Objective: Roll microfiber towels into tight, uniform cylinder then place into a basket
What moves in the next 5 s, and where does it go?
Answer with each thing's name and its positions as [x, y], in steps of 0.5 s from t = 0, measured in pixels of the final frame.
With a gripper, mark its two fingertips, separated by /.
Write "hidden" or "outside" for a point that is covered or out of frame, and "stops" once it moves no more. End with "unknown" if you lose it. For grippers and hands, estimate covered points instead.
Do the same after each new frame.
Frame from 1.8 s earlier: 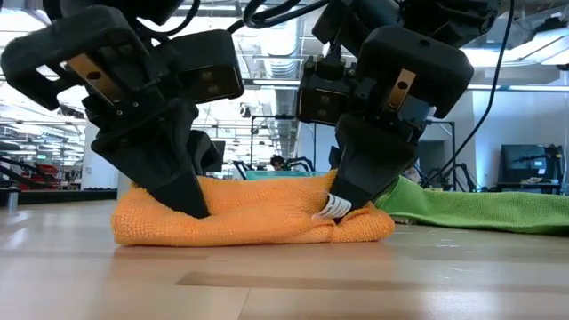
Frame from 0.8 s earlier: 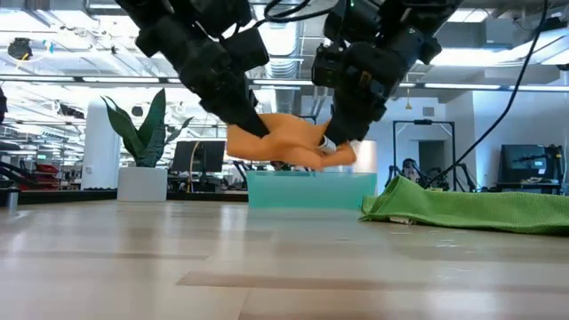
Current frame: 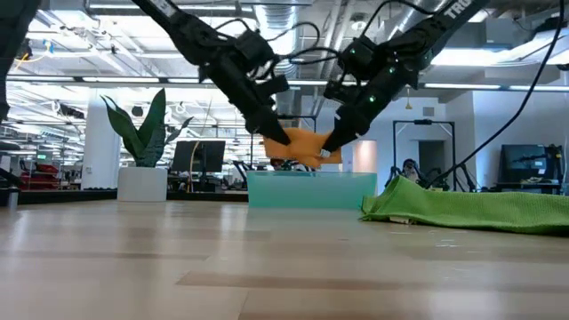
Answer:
orange microfiber towel: [303, 148] [307, 175] [311, 185] [318, 191] [322, 191] stops
left gripper: [287, 144]/[288, 140] [292, 173]/[293, 171] [292, 184]/[293, 180] [280, 183]/[285, 178] [283, 134]/[285, 131] [279, 112]/[281, 110] [278, 117]/[280, 115] [277, 122]/[279, 120] [302, 124]/[304, 120] [332, 109]/[336, 104] [374, 168]/[377, 164]
right gripper: [325, 152]/[324, 148] [338, 175]/[336, 172] [337, 188]/[335, 184] [353, 196]/[349, 192] [355, 196]/[350, 192] [361, 190]/[357, 185] [379, 160]/[375, 156] [396, 131]/[393, 127] [433, 112]/[429, 108] [466, 120]/[461, 115] [479, 137]/[474, 131]

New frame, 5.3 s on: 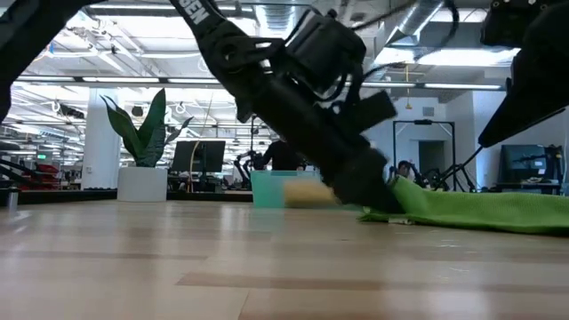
green microfiber towel: [476, 210] [467, 219] [452, 231] [441, 232] [428, 233] [413, 233] [398, 233] [382, 233] [362, 234] [355, 237] [354, 240]
left gripper: [400, 214]/[403, 212] [387, 221]/[390, 218] [373, 236]/[379, 232] [385, 190]/[390, 186] [378, 170]/[382, 167] [342, 190]/[346, 186] [306, 209]/[310, 206] [273, 221]/[277, 218] [246, 221]/[250, 218] [251, 203]/[255, 199] [266, 126]/[272, 121]
right gripper: [484, 148]/[478, 141] [483, 147]/[478, 140] [486, 137]/[481, 121] [486, 127]/[484, 109] [485, 121]/[484, 103] [482, 121]/[480, 108] [479, 122]/[475, 113] [475, 121]/[470, 115] [470, 119]/[465, 113] [472, 112]/[466, 105] [475, 106]/[469, 100]

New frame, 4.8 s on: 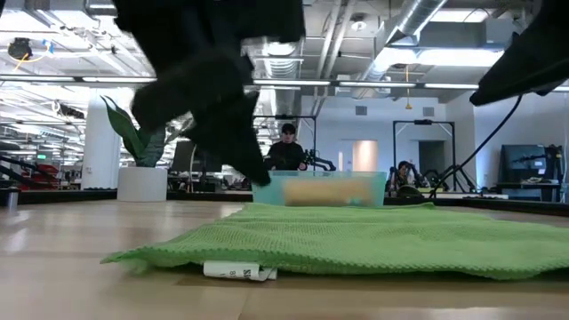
green microfiber towel: [354, 240] [354, 240] [354, 240] [354, 240] [354, 240] [354, 240] [354, 240] [359, 239] [371, 220] [369, 149] [383, 159]
left gripper: [263, 186]/[269, 181] [269, 36]/[278, 31] outside [220, 64]/[230, 59] [213, 115]/[246, 106] [169, 245]/[218, 215] [150, 283]/[206, 246] [170, 270]/[203, 244] [178, 209]/[190, 195] [147, 96]/[159, 85] [214, 83]/[222, 77]

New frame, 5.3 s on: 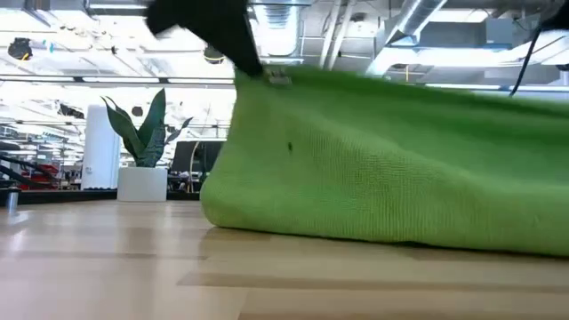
green microfiber towel: [391, 165] [395, 179] [399, 193] [402, 205] [403, 210] [404, 214] [404, 216] [403, 220] stops
left gripper: [254, 76]/[260, 72] [267, 106]/[271, 102] [279, 136]/[282, 133] [288, 163]/[291, 160] [280, 170]/[300, 165] [273, 175]/[302, 169] [267, 170]/[276, 167] [272, 139]/[276, 136] [284, 116]/[288, 113] [326, 143]/[338, 135] [324, 190]/[333, 184]
right gripper: outside outside outside [529, 186]/[526, 181] [519, 187]/[516, 182] [512, 189]/[509, 184] [517, 194]/[514, 188] [509, 159]/[502, 153] [494, 110]/[486, 105] [464, 91]/[459, 86] [427, 83]/[421, 77]

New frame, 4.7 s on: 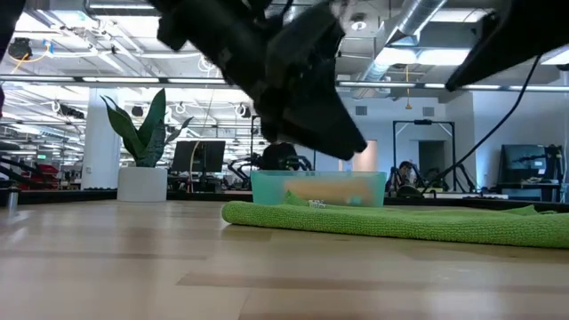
green microfiber towel: [403, 222] [403, 222] [368, 216] [349, 213] [344, 213] [344, 214] [343, 215] [347, 221] [286, 229] [286, 229] [279, 231]
left gripper: [348, 159]/[364, 148] [308, 211]/[312, 208] [279, 209]/[285, 206] [304, 170]/[319, 164] [318, 181]/[332, 175] [329, 204]/[340, 198] [340, 228]/[349, 222] [268, 239]/[276, 228] [127, 181]/[159, 176] [200, 173]/[218, 167] [161, 227]/[185, 215]
right gripper: [451, 91]/[445, 85] [411, 78]/[405, 71] [413, 93]/[407, 88] [415, 95]/[409, 89] [416, 95]/[410, 90] [416, 96]/[411, 90] [417, 96]/[411, 91] [417, 96]/[412, 91] [417, 96]/[412, 91] [415, 94]/[410, 89] [413, 92]/[408, 87]

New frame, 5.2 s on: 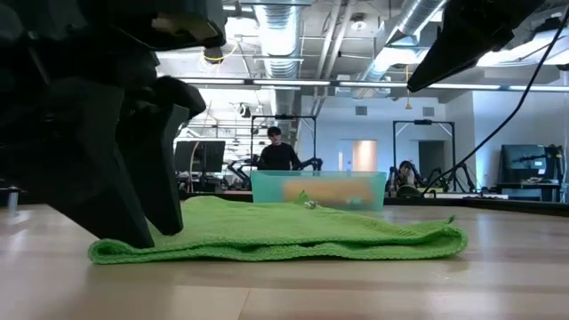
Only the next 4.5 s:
green microfiber towel: [276, 231] [246, 232] [240, 232] [240, 232] [240, 232] [240, 232] [240, 232] [240, 232] [241, 232] [245, 231]
left gripper: [145, 248]/[172, 234] [32, 147]/[88, 134] outside outside [61, 121]/[115, 132] [69, 125]/[129, 135] [118, 120]/[172, 122] [70, 168]/[139, 159] [35, 211]/[113, 192] [50, 234]/[115, 212]
right gripper: [413, 92]/[407, 86] [440, 27]/[435, 22] outside outside outside [411, 77]/[372, 79] [443, 126]/[382, 122] [443, 207]/[382, 185] [442, 271]/[381, 235] [433, 267]/[379, 235]

